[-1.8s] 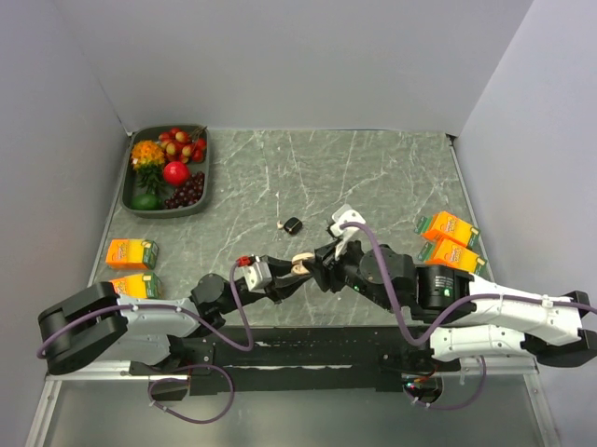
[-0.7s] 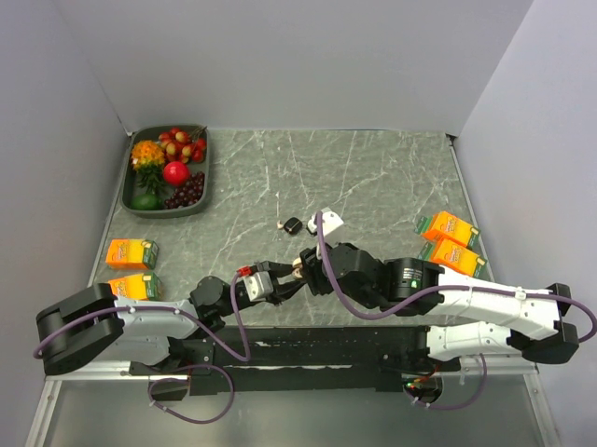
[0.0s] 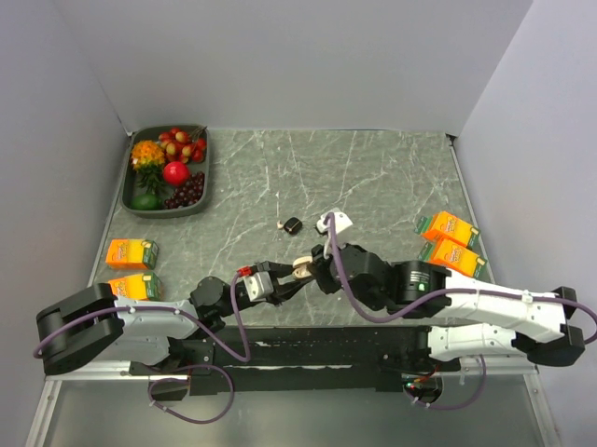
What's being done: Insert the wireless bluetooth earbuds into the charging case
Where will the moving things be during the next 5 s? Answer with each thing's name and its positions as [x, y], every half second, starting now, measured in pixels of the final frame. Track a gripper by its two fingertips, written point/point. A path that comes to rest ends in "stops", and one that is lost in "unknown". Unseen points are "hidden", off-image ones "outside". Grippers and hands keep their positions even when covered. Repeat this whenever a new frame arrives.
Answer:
beige earbud: hidden [335, 261] [348, 265] [337, 265] [324, 258] [321, 257] stops
robot's left gripper: [312, 268]/[315, 277] [312, 265]/[315, 274] [312, 265]/[315, 276] [315, 258]/[318, 269] stops
robot's right gripper: [310, 264]/[315, 261] [329, 263]/[333, 259] [340, 267]/[343, 262] [327, 268]/[330, 262] [315, 259]/[318, 254] [314, 257]/[318, 252] [313, 256]/[316, 252] [315, 254]/[319, 250] [313, 255]/[317, 251] [312, 257]/[322, 247] [313, 258]/[326, 245]

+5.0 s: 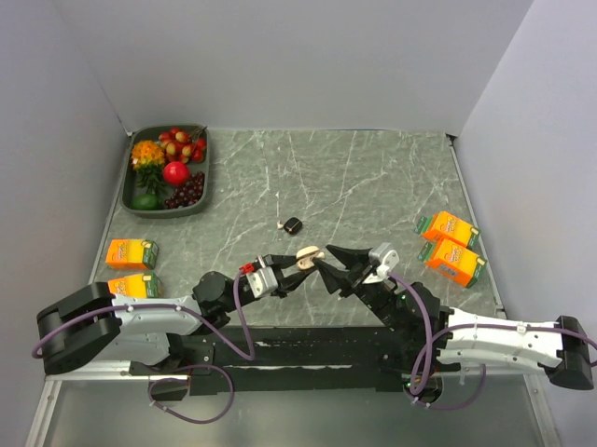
robot's right gripper: [313, 258]/[326, 245] [312, 261]/[330, 242] [327, 247]/[337, 239] [331, 238]/[331, 238] [322, 248]/[322, 248] [323, 250]/[323, 250] [323, 250]/[323, 250] [314, 258]/[314, 258] [325, 246]/[325, 246] [320, 248]/[320, 248] [322, 247]/[331, 241]

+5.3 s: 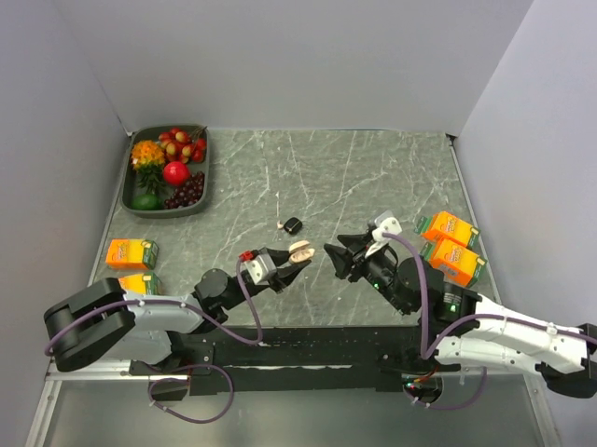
beige charging case: [301, 251] [299, 254] [295, 254] [296, 256] [296, 256] [297, 256] [297, 259] [298, 260] [294, 260] [285, 259] [267, 258]
beige earbud: [309, 252] [306, 256] [303, 256] [304, 258] [304, 258] [304, 258] [303, 262] [303, 263] [300, 263] [291, 262] [275, 260]
robot's left gripper: [306, 252]/[311, 260] [306, 257]/[310, 265] [302, 257]/[306, 265] [303, 258]/[307, 267] [304, 259]/[307, 268] [304, 259]/[308, 268] [306, 262]/[309, 270] [306, 262]/[309, 271] [304, 263]/[308, 271] [303, 261]/[306, 270] [274, 256]/[279, 265]
robot's right gripper: [325, 243]/[338, 235] [314, 251]/[327, 240] [316, 261]/[329, 248] [312, 262]/[321, 253] [309, 261]/[318, 253] [307, 261]/[315, 254] [302, 258]/[312, 249] [310, 250]/[314, 247] [306, 254]/[308, 252] [303, 256]/[307, 253] [326, 206]/[332, 205]

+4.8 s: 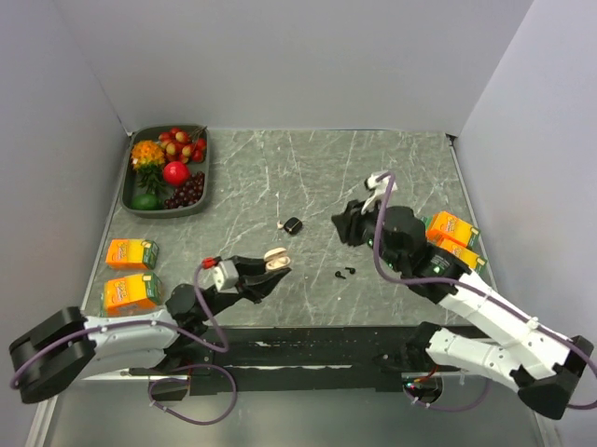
beige charging case: [277, 259] [254, 257] [249, 256] [250, 256] [253, 256] [254, 256] [253, 256] [252, 256] [251, 253] [250, 251] [255, 253]
beige earbud: [284, 262] [262, 258] [258, 257] [258, 257] [261, 256] [262, 256] [261, 256] [260, 256] [259, 253] [259, 251] [264, 253]
robot's left gripper: [286, 260]/[290, 268] [266, 255]/[271, 264] [261, 253]/[266, 262] [263, 254]/[269, 262] [265, 253]/[270, 262] [266, 254]/[271, 262] [264, 253]/[270, 262] [264, 254]/[270, 262] [264, 253]/[269, 261] [251, 245]/[257, 253] [273, 253]/[280, 261]
robot's right gripper: [332, 217]/[340, 215] [292, 215]/[301, 212] [277, 222]/[284, 220] [268, 221]/[278, 219] [275, 224]/[286, 222] [276, 224]/[288, 221] [274, 226]/[284, 224] [279, 224]/[283, 223] [287, 215]/[292, 214] [311, 212]/[314, 211] [315, 244]/[316, 242]

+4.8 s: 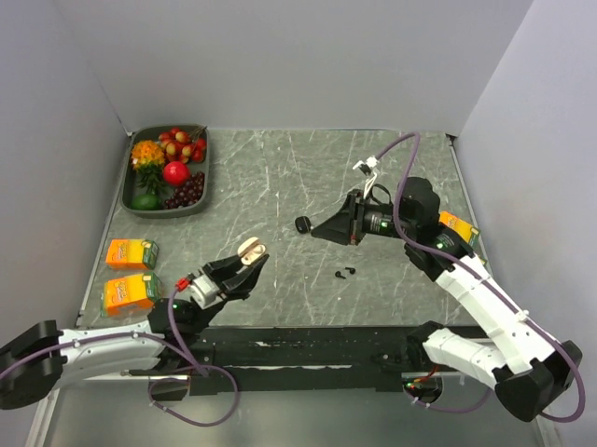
beige charging case: [251, 250] [264, 258] [276, 266] [289, 274] [293, 274] [297, 274] stops
beige earbud: [259, 250] [272, 259] [284, 268] [296, 277] hidden hidden hidden hidden hidden hidden hidden
beige earbud: hidden hidden hidden [309, 291] hidden hidden hidden hidden hidden hidden [294, 284]
robot's left gripper: [262, 247]/[269, 254] [282, 261]/[287, 269] [283, 269]/[288, 279] [298, 273]/[302, 283] [307, 275]/[310, 285] stops
robot's right gripper: [312, 231]/[314, 230] [321, 267]/[320, 265] [324, 282]/[322, 281] [313, 290]/[313, 288] [301, 298]/[301, 296] [296, 287]/[297, 285] stops

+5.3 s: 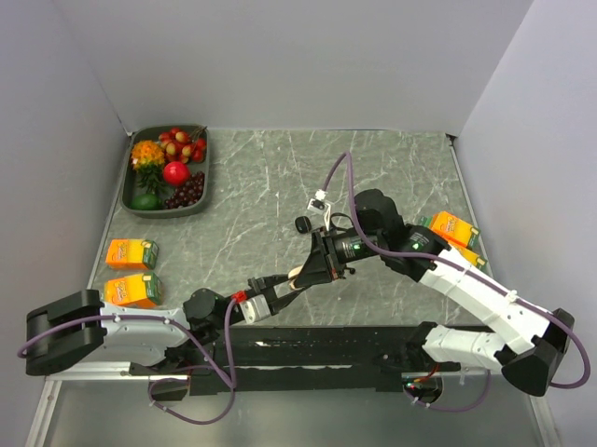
robot's right gripper: [295, 283]/[296, 281] [294, 282]/[296, 281] [295, 282]/[297, 281] [297, 282]/[299, 280] [298, 280]/[301, 277] [299, 277]/[303, 274] [307, 272]/[309, 270] [310, 255]/[311, 254] [301, 255]/[302, 254] [297, 265]/[298, 264] [299, 272]/[300, 272]

